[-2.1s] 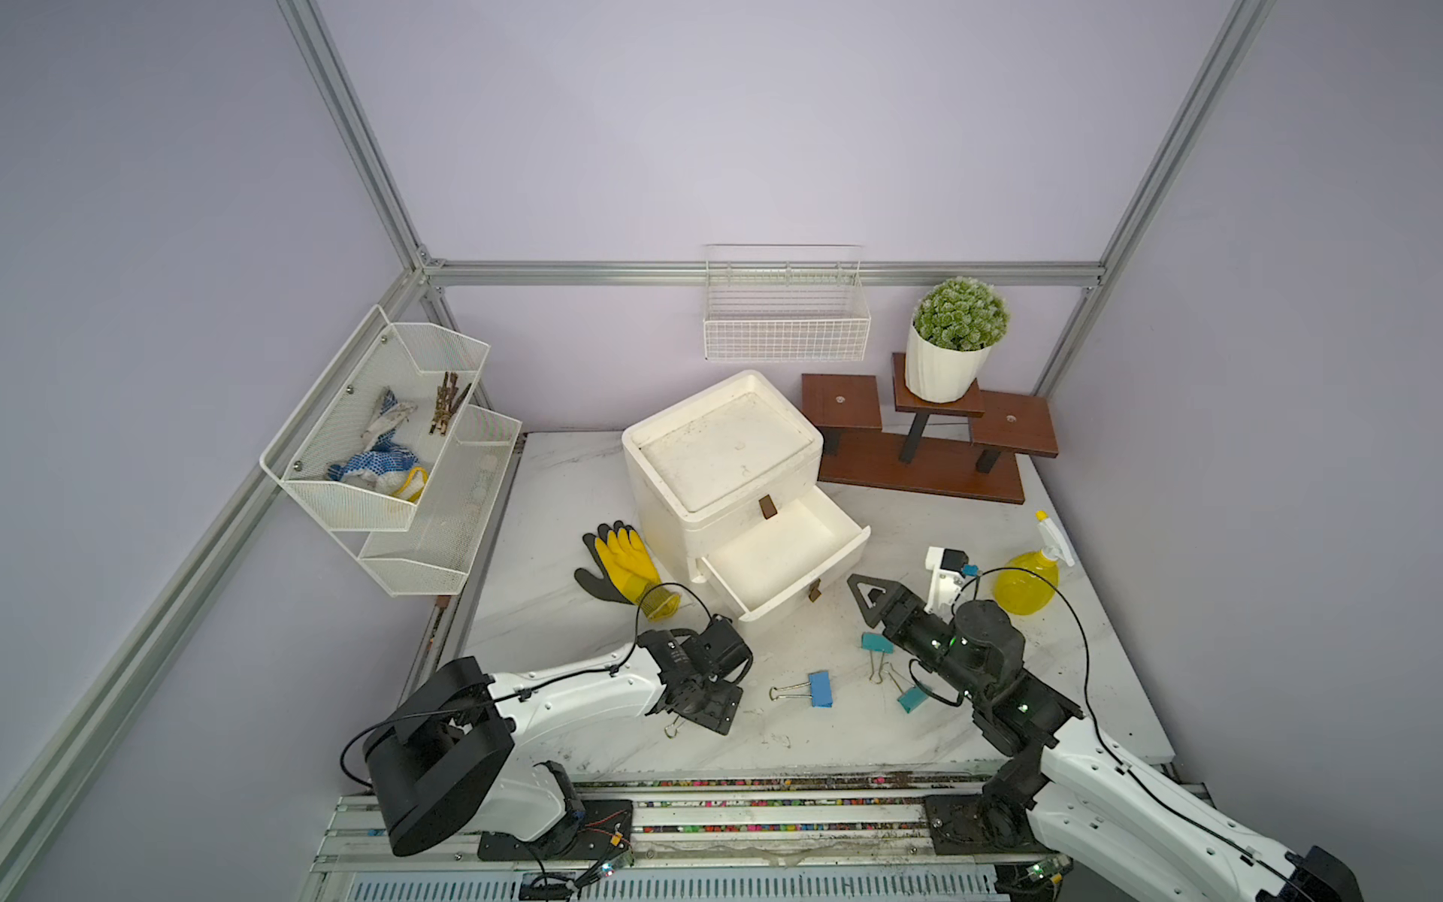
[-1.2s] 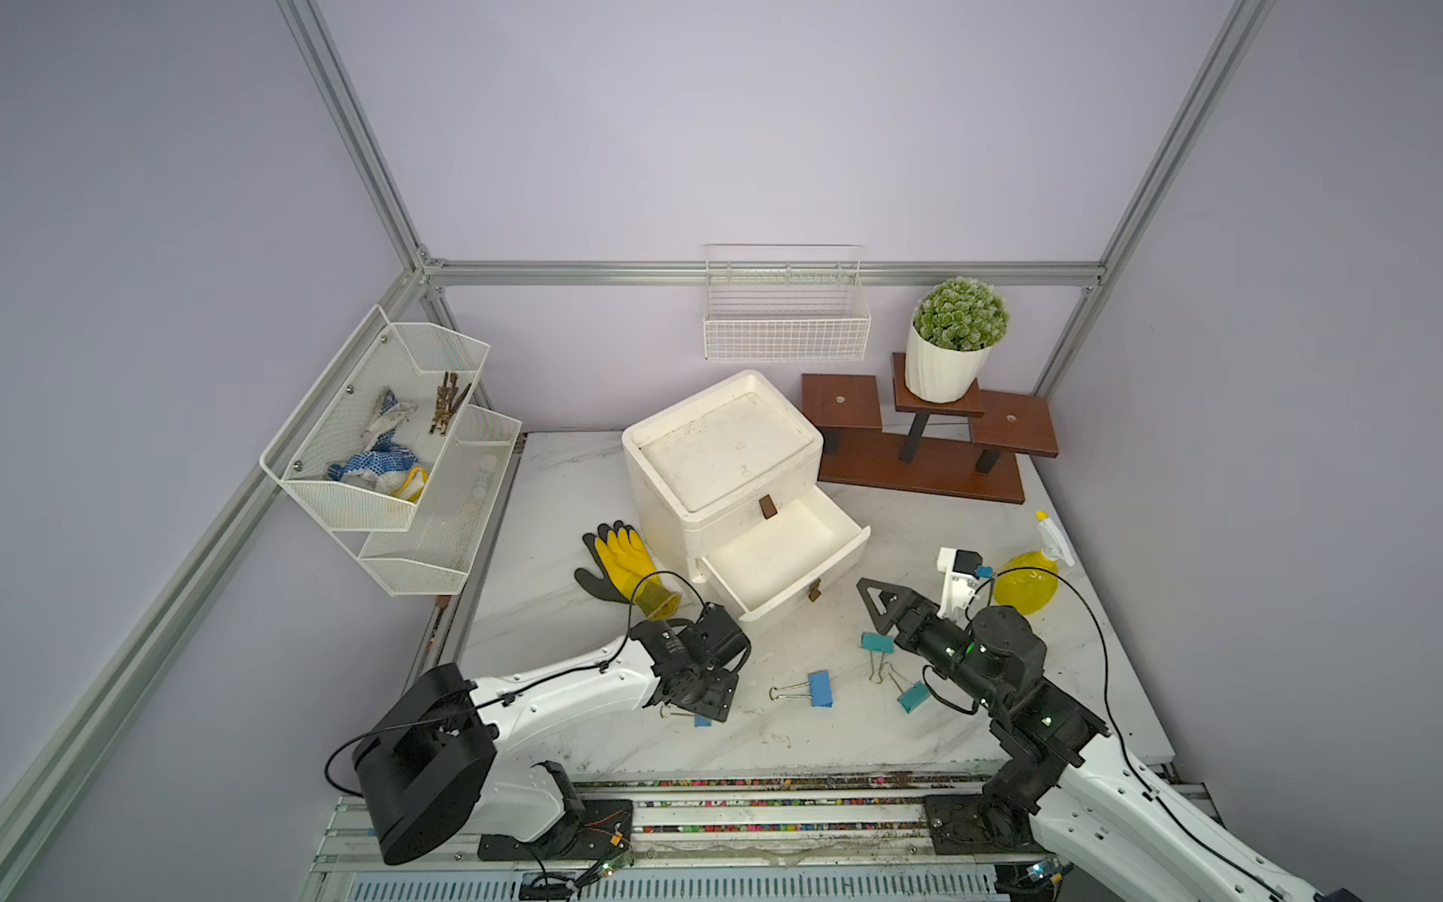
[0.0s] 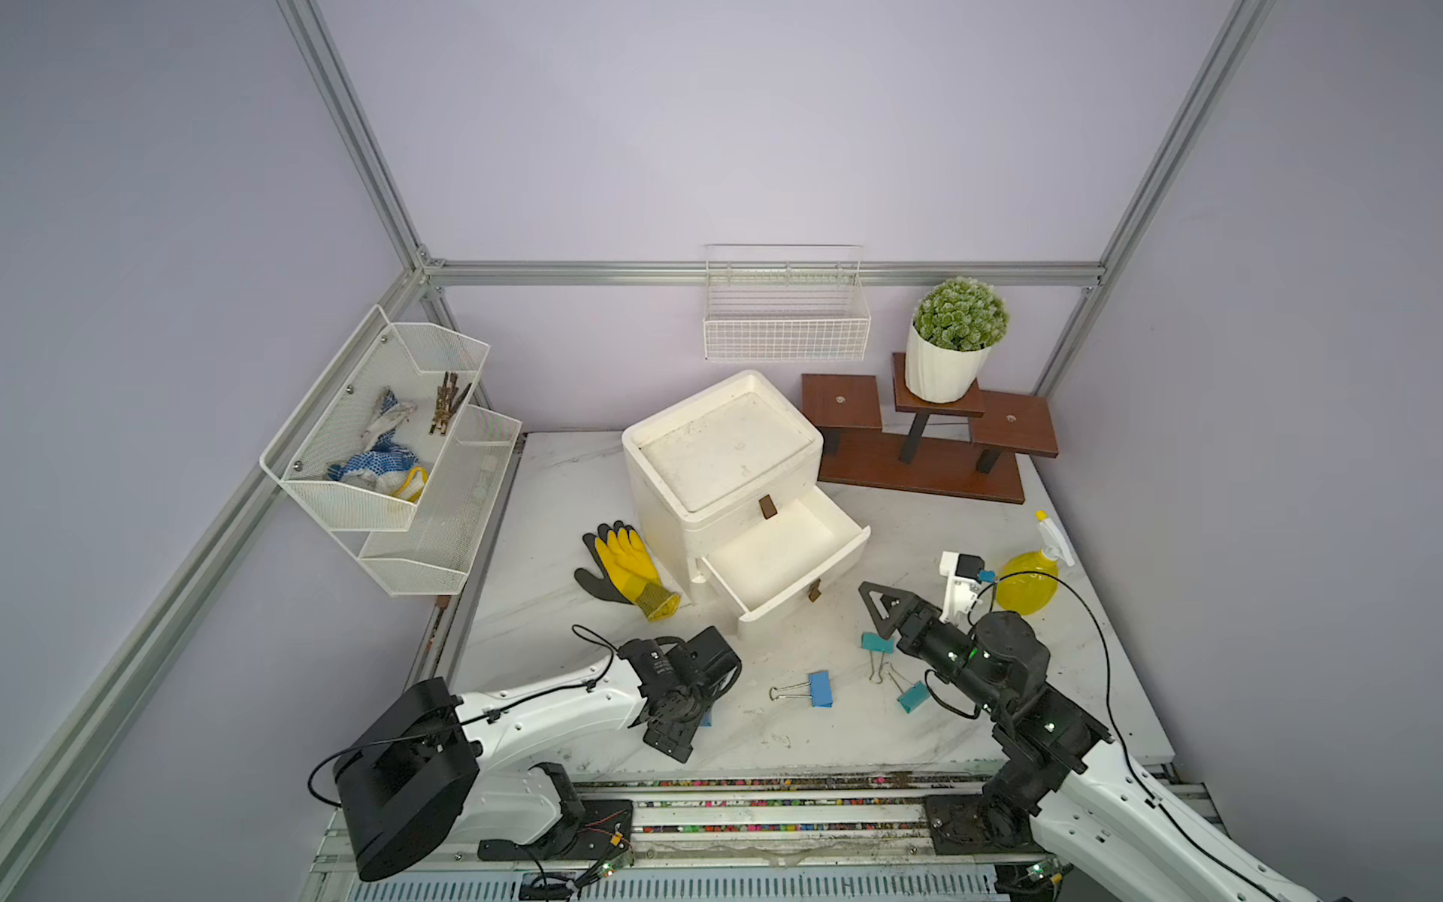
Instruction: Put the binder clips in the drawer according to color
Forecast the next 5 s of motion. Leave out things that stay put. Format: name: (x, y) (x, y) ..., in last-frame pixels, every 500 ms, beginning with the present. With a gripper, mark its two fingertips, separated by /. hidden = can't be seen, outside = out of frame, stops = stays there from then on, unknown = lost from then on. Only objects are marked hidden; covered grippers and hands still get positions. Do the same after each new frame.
robot's left gripper: (685, 739)/(713, 681) (702, 731)/(726, 673) (704, 724)/(723, 673) (686, 720)/(702, 677) (668, 662)/(712, 642) (669, 677)/(714, 690) (679, 670)/(719, 690) (685, 675)/(711, 686) (697, 651)/(727, 662) (759, 554)/(787, 569) (756, 553)/(783, 569)

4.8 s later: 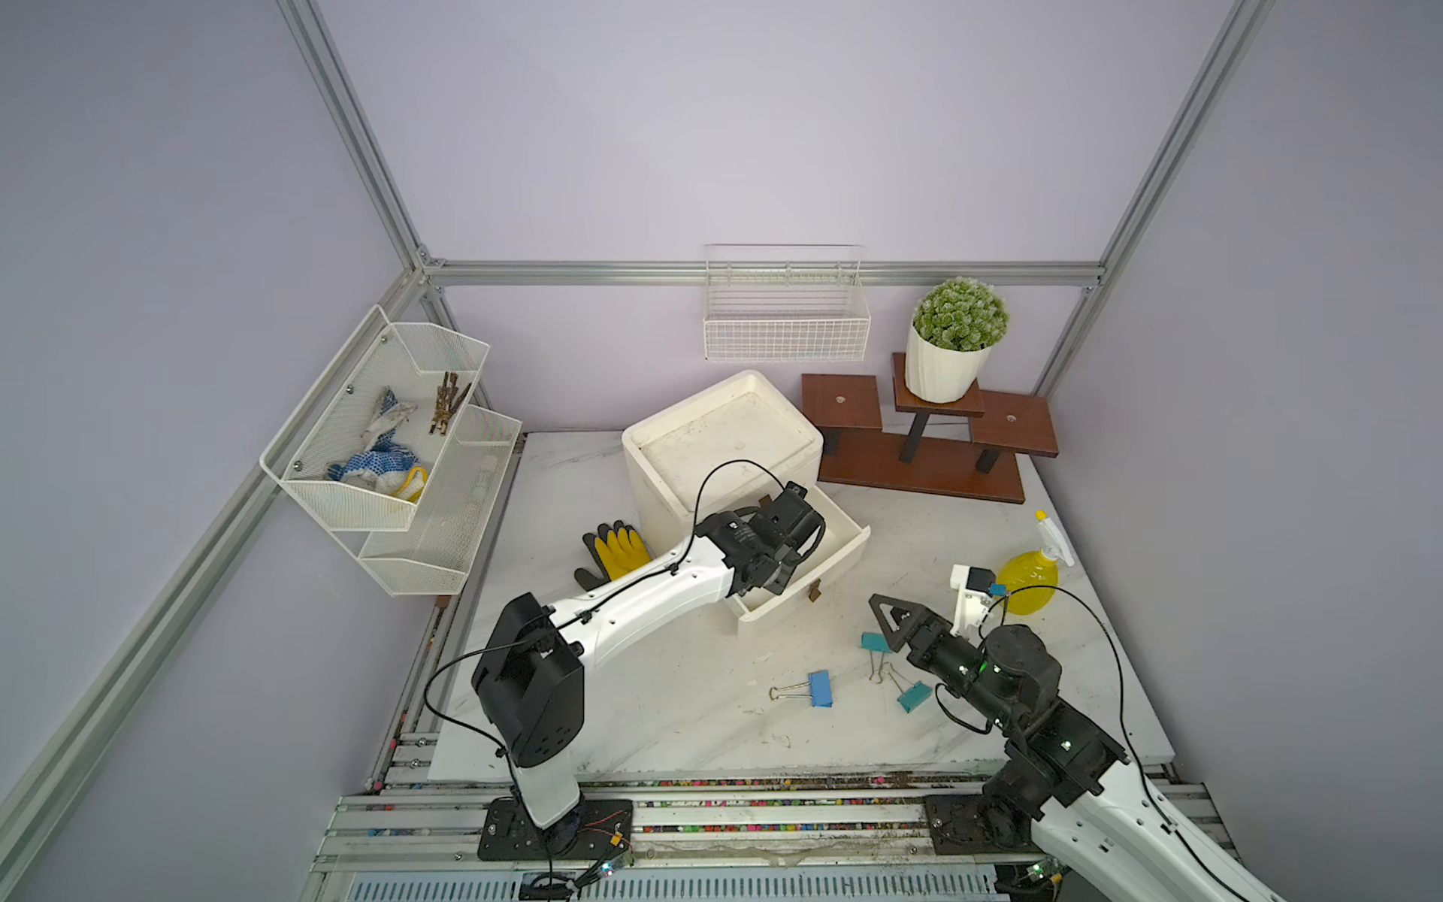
blue binder clip: (807, 690) (807, 690) (807, 690) hidden (807, 690) (807, 690) (808, 690) (809, 690) hidden hidden (800, 557)
robot's left gripper: (750, 547)/(775, 561) (753, 552)/(793, 578) (784, 565)/(825, 611) (802, 645)/(816, 707) (823, 651)/(832, 710) (819, 667)/(829, 715) (822, 677)/(829, 709) (853, 652)/(863, 683) (817, 504)/(836, 532) (800, 527)/(819, 553) (798, 523)/(827, 557)
robot's right gripper: (872, 598)/(893, 610) (870, 598)/(892, 611) (888, 577)/(912, 590) (940, 549)/(968, 560) (943, 558)/(971, 570) (940, 560)/(969, 572) (939, 561)/(968, 573) (939, 561)/(968, 573) (944, 558)/(972, 572) (939, 561)/(966, 576) (884, 589)/(907, 606)

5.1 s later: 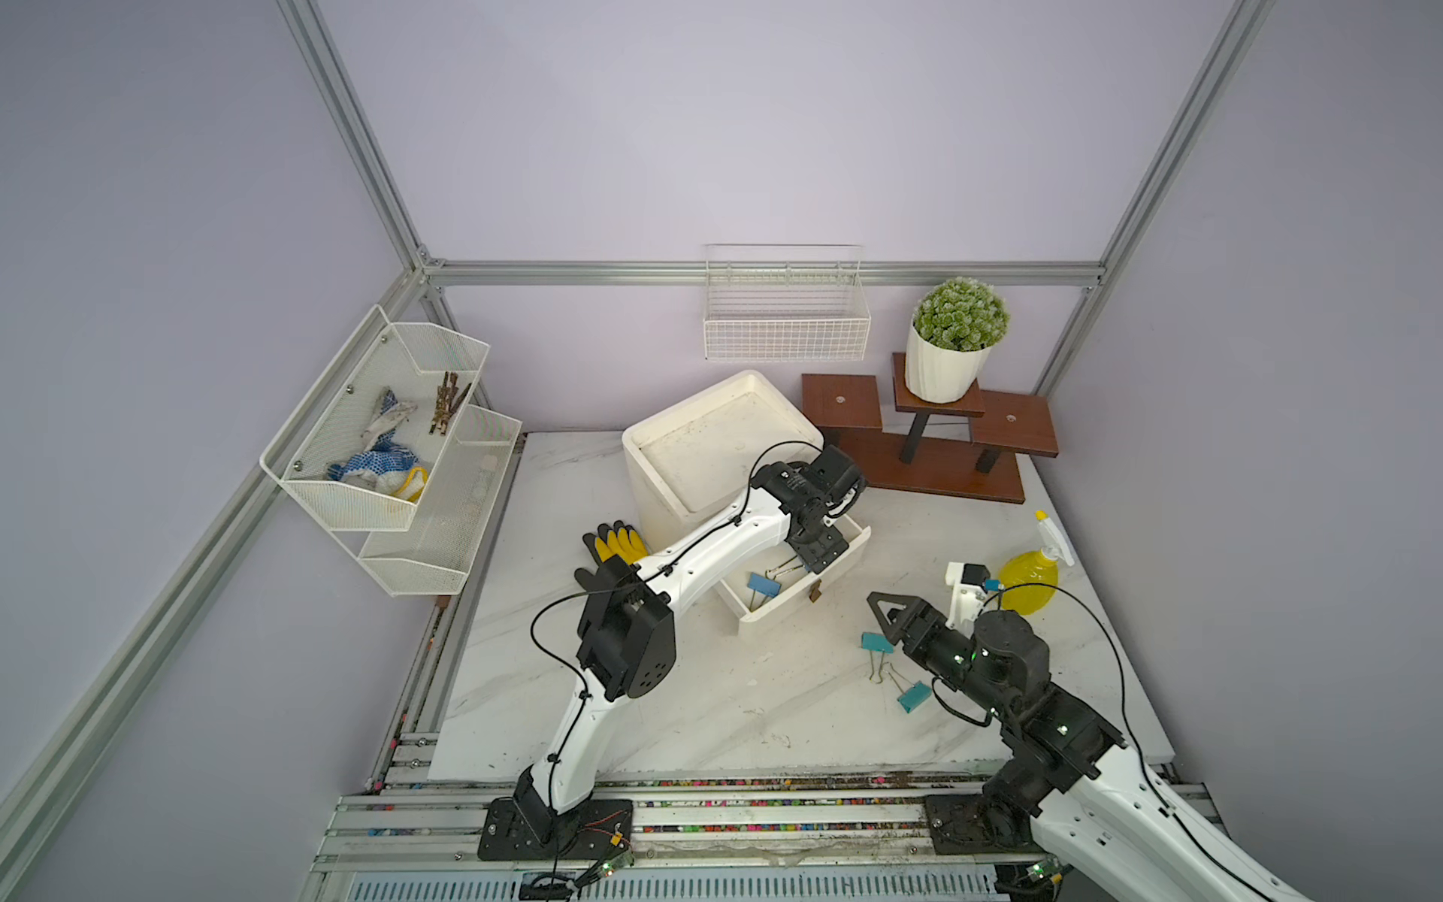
blue binder clip: (769, 582) (769, 582) (769, 582) (768, 580) (766, 577) (764, 575) (764, 575) (751, 561) (734, 544) (728, 537) hidden
blue binder clip: (800, 557) (800, 557) (800, 557) (800, 555) (798, 552) (796, 550) (796, 550) (783, 538) (767, 524) (760, 516) hidden
white middle drawer with brown tab: (780, 555) (780, 555) (780, 555) (778, 552) (775, 547) (773, 546) (773, 546) (761, 534) (744, 520) (732, 506) (723, 498)
robot's left gripper: (795, 518)/(828, 555) (783, 501)/(831, 533) (704, 562)/(751, 581) (691, 594)/(734, 608) (693, 607)/(736, 622) (696, 610)/(740, 626) (694, 610)/(738, 625) (685, 612)/(732, 626) (657, 606)/(708, 616) (634, 611)/(686, 615) (632, 614)/(683, 616)
robot's right gripper: (869, 596)/(889, 613) (828, 601)/(836, 617) (813, 594)/(817, 607) (815, 595)/(815, 596) (807, 566)/(808, 567) (832, 561)/(834, 564) (813, 590)/(816, 595) (794, 566)/(797, 571) (772, 549)/(775, 554) (757, 532)/(760, 537) (745, 524)/(748, 528)

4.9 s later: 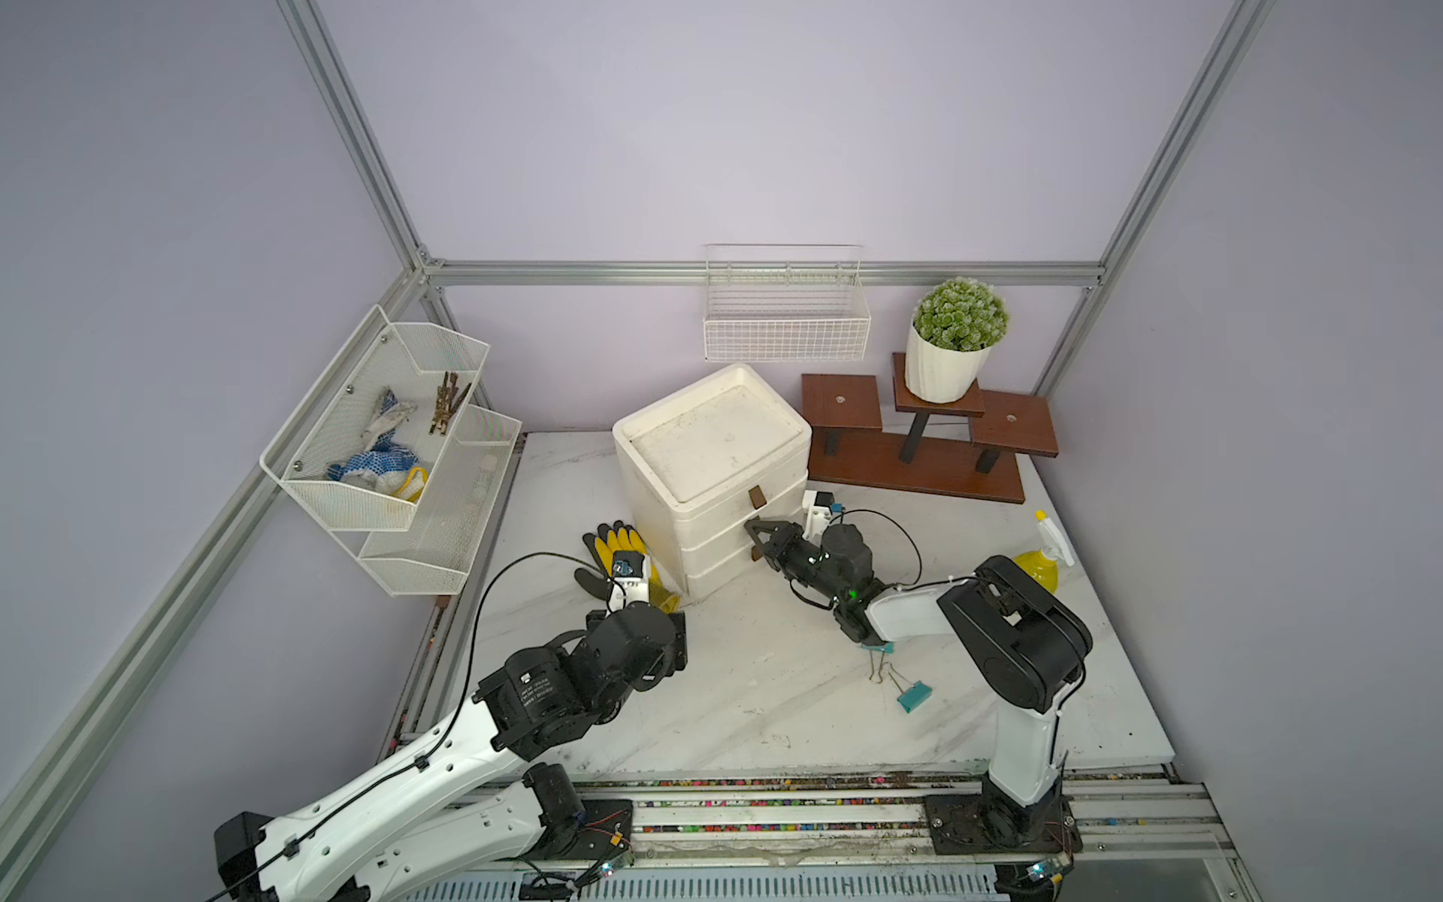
white bottom drawer with brown tab: (724, 521) (724, 521) (724, 521) (724, 521) (724, 521) (724, 521) (724, 521) (724, 521) (725, 522) (735, 533) (756, 555)
robot's right gripper: (746, 524)/(749, 529) (752, 541)/(761, 554) (759, 563)/(768, 578) (757, 548)/(762, 561) (758, 554)/(771, 563) (750, 577)/(776, 572) (746, 568)/(769, 559) (748, 562)/(762, 556) (752, 560)/(756, 558) (763, 569)/(768, 567) (789, 592)/(793, 590)

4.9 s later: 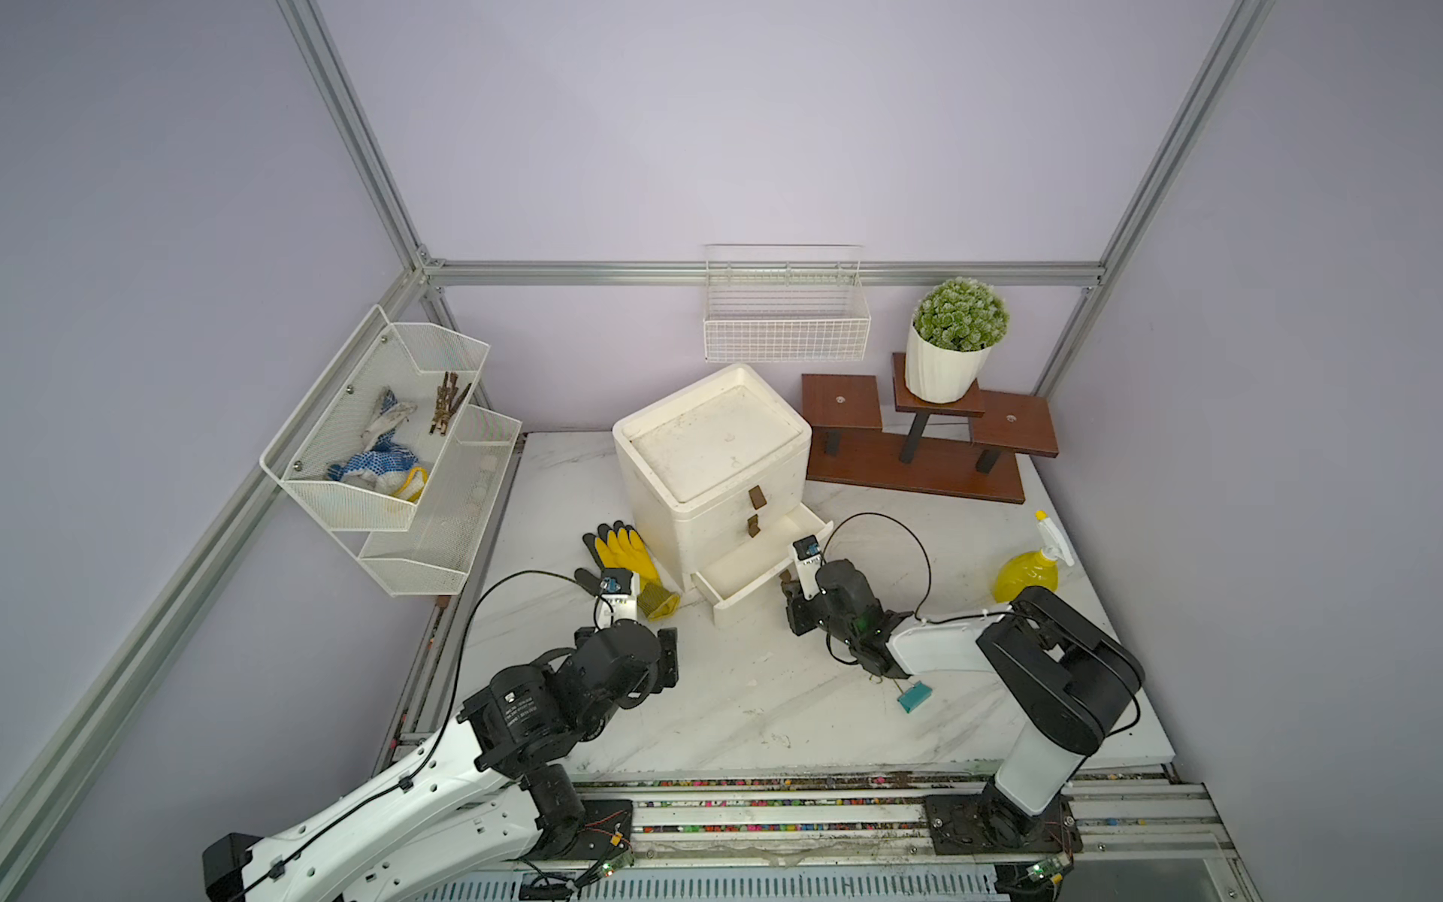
teal binder clip: (877, 652) hidden hidden (877, 652) (877, 652) (877, 652) (855, 622) (801, 559) stops
robot's left gripper: (622, 630)/(676, 632) (622, 635)/(676, 637) (624, 633)/(681, 634) (590, 626)/(650, 613) (579, 629)/(636, 612) (579, 619)/(636, 603) (580, 613)/(637, 604) stops
robot's right gripper: (783, 587)/(788, 585) (800, 607)/(804, 605) (801, 611)/(826, 602) (853, 606)/(906, 618) (851, 626)/(901, 633) (862, 638)/(899, 644) (841, 587)/(872, 590) (781, 527)/(809, 531) (783, 538)/(817, 541) (824, 546)/(874, 559) (896, 677)/(946, 708)

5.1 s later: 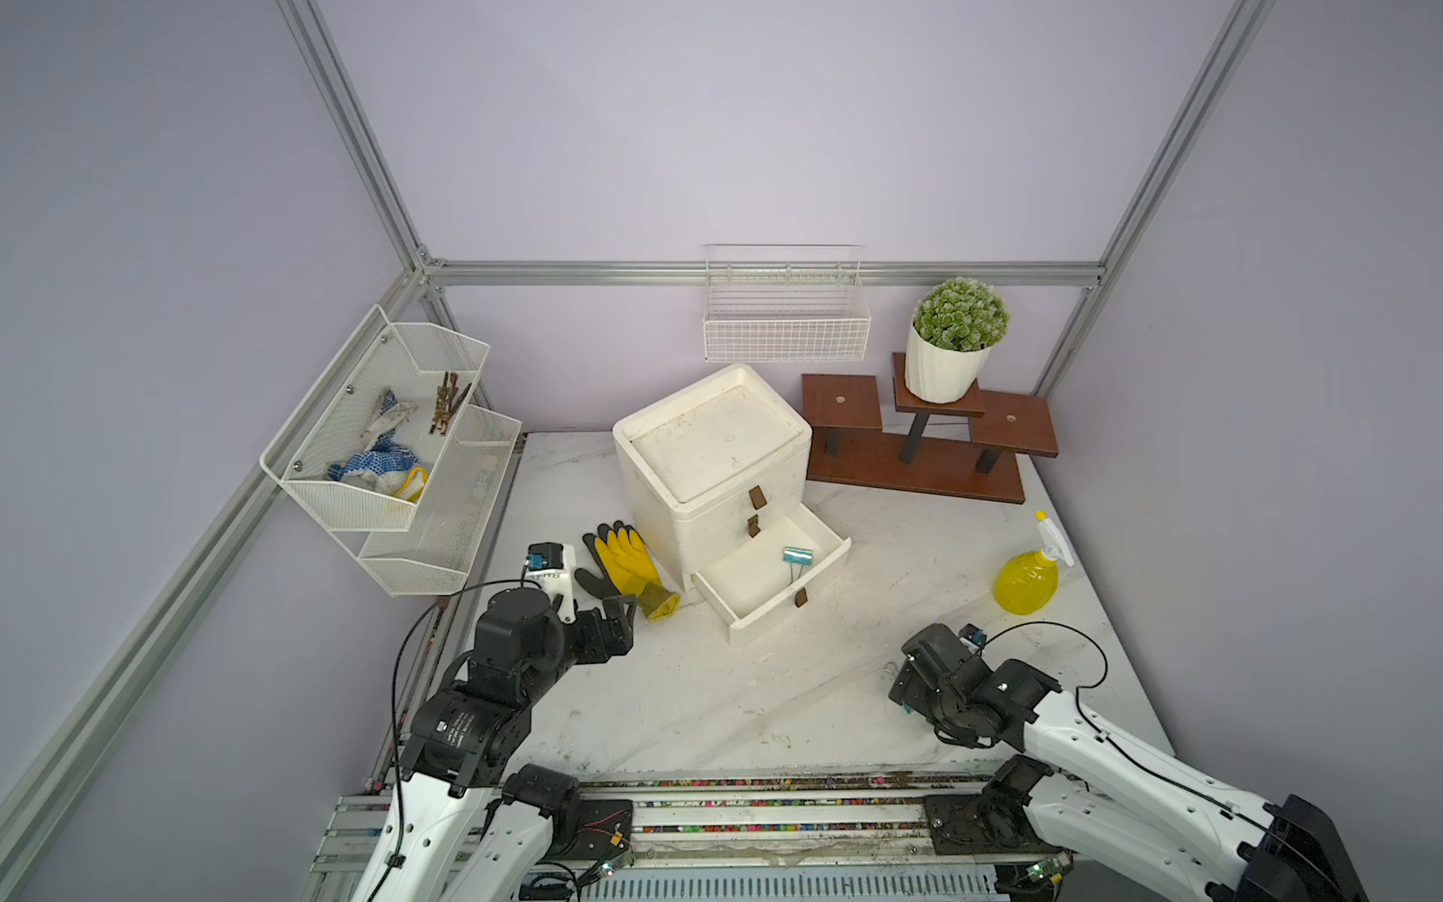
teal binder clip: (798, 561) (798, 561) (798, 561) (798, 561) (798, 561) hidden hidden hidden (798, 561) (791, 555) (776, 539)
teal binder clip: hidden hidden hidden hidden hidden hidden hidden hidden (776, 577) (766, 570) (749, 552)
white bottom drawer with brown tab: (769, 564) (769, 564) (769, 564) (769, 564) (769, 564) (769, 564) (769, 564) (769, 564) (769, 564) (757, 554) (740, 537)
robot's right gripper: (898, 685)/(947, 716) (865, 671)/(910, 701) (849, 638)/(901, 662) (853, 649)/(910, 656) (859, 653)/(900, 658) (853, 625)/(886, 628) (769, 565)/(799, 565) (755, 570)/(798, 565) (807, 593)/(825, 590) (784, 593)/(800, 591) (760, 564)/(775, 563)

